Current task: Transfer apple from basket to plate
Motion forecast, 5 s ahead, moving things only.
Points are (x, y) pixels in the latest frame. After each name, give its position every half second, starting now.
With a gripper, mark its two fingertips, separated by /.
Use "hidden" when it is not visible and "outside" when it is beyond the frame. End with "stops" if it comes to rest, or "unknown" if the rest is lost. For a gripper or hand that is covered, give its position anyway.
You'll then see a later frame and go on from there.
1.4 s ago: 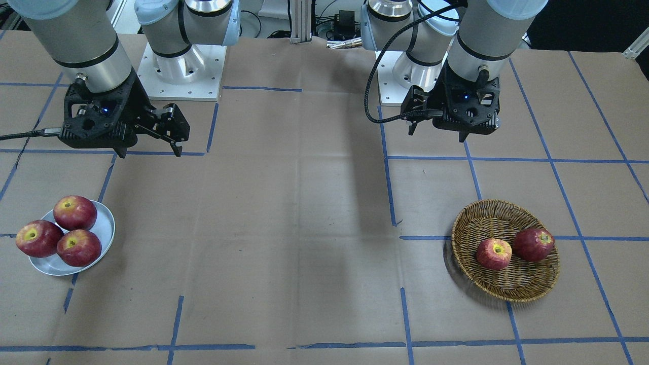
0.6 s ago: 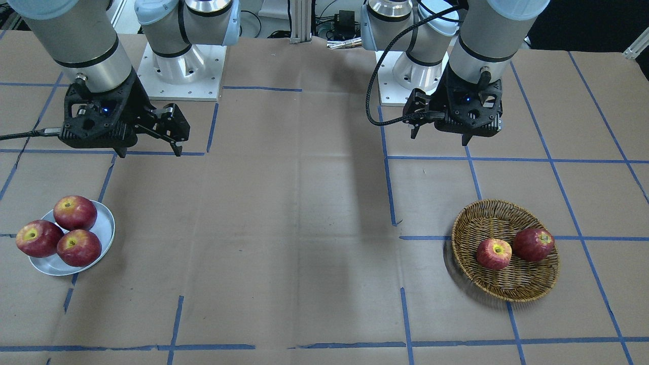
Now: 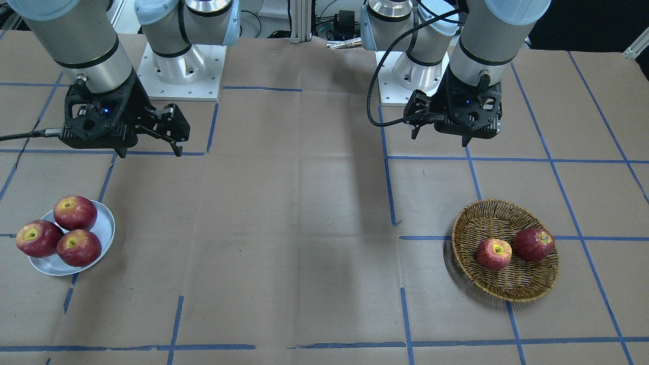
red-yellow apple: (494, 253) (494, 253) (494, 253) (494, 253) (492, 248) (489, 234) (425, 218) (340, 203) (307, 218) (295, 226) (295, 230)
robot's left gripper: (466, 148)/(421, 141) (512, 184)/(469, 176) (528, 234)/(487, 225) (517, 249)/(479, 242) (504, 257)/(471, 250) (507, 247)/(484, 243) (422, 215)/(399, 210) (328, 210)/(307, 207) (307, 226)/(286, 223) (305, 233)/(283, 230) (317, 231)/(279, 226)

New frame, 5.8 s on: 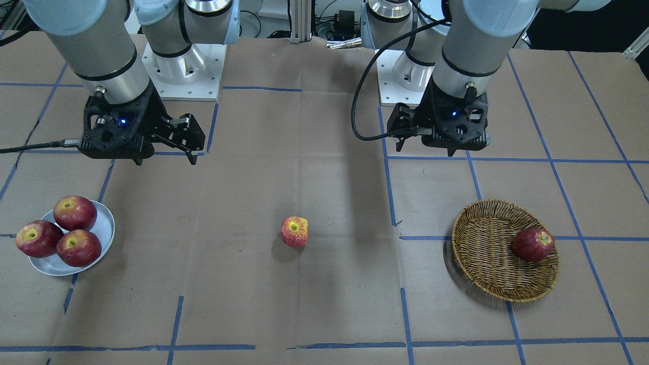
red-yellow apple: (294, 232) (294, 232) (294, 232) (294, 232) (294, 232) (294, 232) (260, 230) (184, 225) (108, 221) (74, 220) (59, 221)
robot's left gripper: (445, 156)/(399, 152) (459, 116)/(412, 112) (459, 116)/(413, 111) (458, 120)/(412, 116) (457, 123)/(411, 119) stops
robot's right gripper: (195, 161)/(146, 162) (263, 182)/(218, 182) (300, 209)/(259, 208) (304, 225)/(267, 225) (310, 233)/(274, 233) (310, 234)/(280, 234) (299, 235)/(276, 235) (237, 231)/(212, 231) (133, 225)/(106, 228) (74, 217)/(47, 223) (68, 222)/(42, 228)

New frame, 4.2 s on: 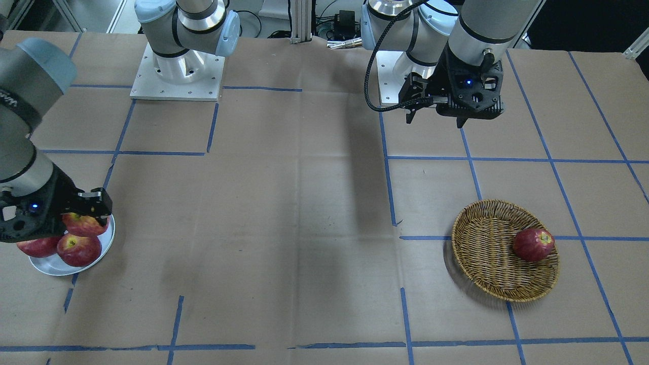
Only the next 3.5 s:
red-yellow apple: (83, 219) (69, 220) (55, 221) stops
robot's right gripper: (107, 222)/(79, 226) (69, 217)/(42, 224) (67, 223)/(41, 229) (67, 224)/(39, 231) (63, 221)/(17, 231) (65, 202)/(14, 212) (120, 158)/(69, 160) (171, 142)/(122, 141)

